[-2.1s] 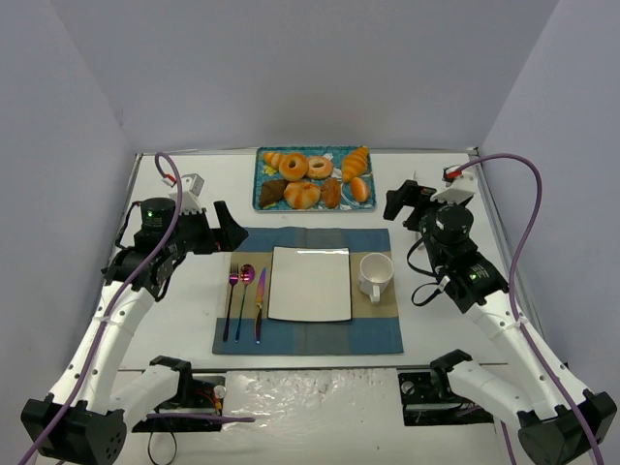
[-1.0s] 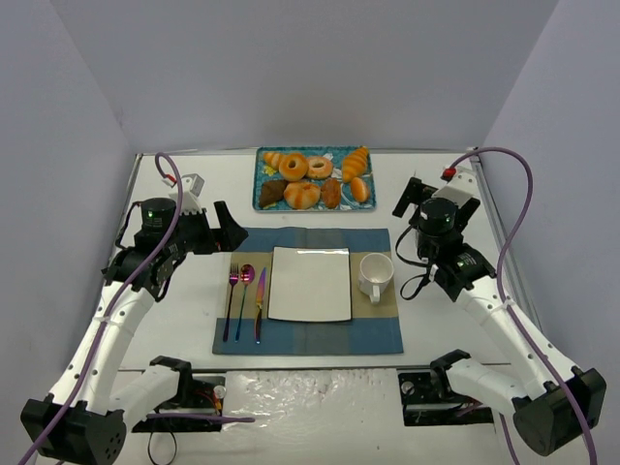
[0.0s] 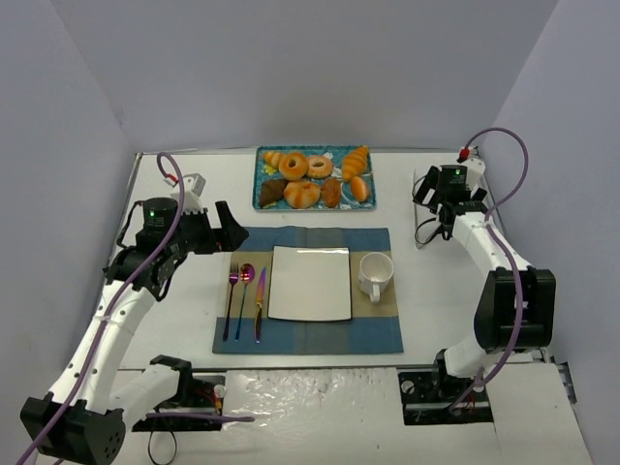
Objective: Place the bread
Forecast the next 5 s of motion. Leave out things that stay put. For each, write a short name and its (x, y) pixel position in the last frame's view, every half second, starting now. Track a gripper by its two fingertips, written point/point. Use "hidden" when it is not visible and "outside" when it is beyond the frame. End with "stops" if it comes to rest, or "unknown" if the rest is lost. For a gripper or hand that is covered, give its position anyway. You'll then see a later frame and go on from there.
metal tongs: (430, 208) (430, 208) (430, 208) (430, 208) (430, 208) (430, 208) (428, 208) (420, 207) (423, 197) (424, 190) (403, 186)
right gripper: (417, 202)/(468, 215) (408, 210)/(457, 224) (412, 221)/(457, 236) (407, 223)/(451, 237) (406, 218)/(451, 232) (408, 217)/(451, 231) (407, 218)/(444, 230) (402, 219)/(433, 229) (403, 213)/(434, 221) (402, 210)/(434, 217) (386, 206)/(416, 210)

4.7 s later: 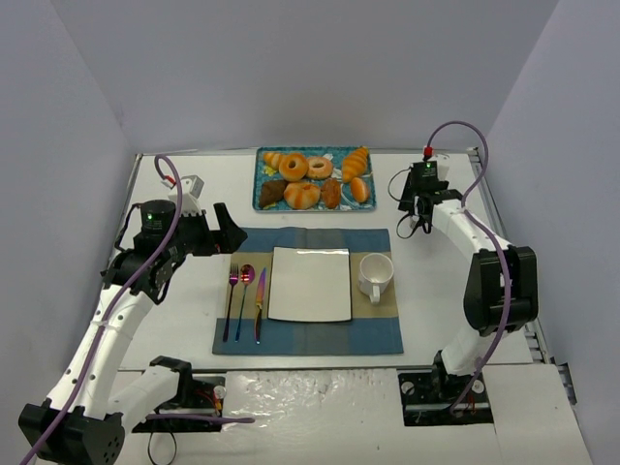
small oval bread roll: (359, 189) (359, 189) (359, 189) (359, 189) (359, 189) (360, 188) (360, 177) (339, 177) (303, 212) (296, 252) (300, 265)
metal tongs: (423, 188) (392, 186) (371, 186) (368, 189) (368, 199) (369, 205) (370, 199) (356, 204) (330, 241) (324, 278) (326, 289)
right gripper: (401, 209)/(434, 216) (378, 204)/(407, 206) (362, 204)/(388, 202) (359, 208)/(386, 206) (359, 215)/(384, 213) (360, 219)/(383, 216) (363, 216)/(384, 211) (356, 224)/(375, 215) (336, 260)/(351, 245) (331, 296)/(344, 280) (333, 306)/(345, 290)

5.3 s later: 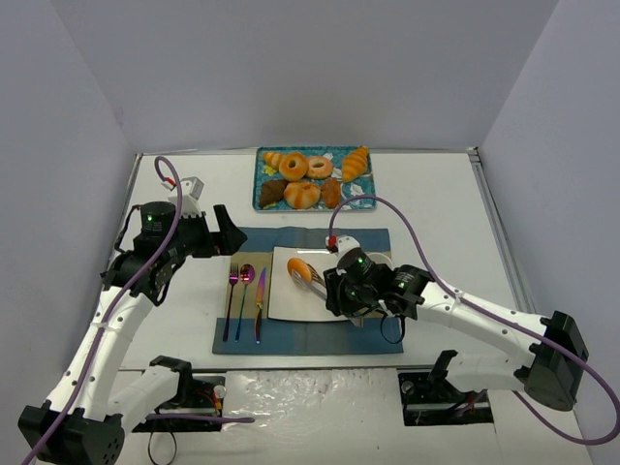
metal tongs: (326, 294) (326, 295) (325, 295) (326, 280) (352, 247) (407, 191) (432, 189) (432, 195) (431, 203) (432, 208) (432, 208)
right gripper: (332, 310)/(345, 294) (331, 311)/(345, 294) (328, 312)/(344, 292) (328, 301)/(347, 278) (348, 268)/(372, 252) (391, 208)/(424, 210) (413, 199)/(446, 209) (413, 206)/(444, 217) (410, 212)/(444, 224) (408, 215)/(449, 229) (409, 214)/(451, 230)

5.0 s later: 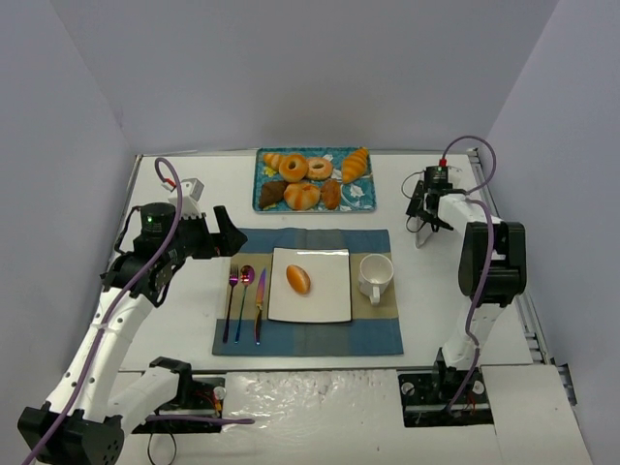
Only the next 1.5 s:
right gripper: (409, 214)/(451, 230) (399, 195)/(445, 209) (379, 210)/(414, 223) (363, 230)/(389, 235)

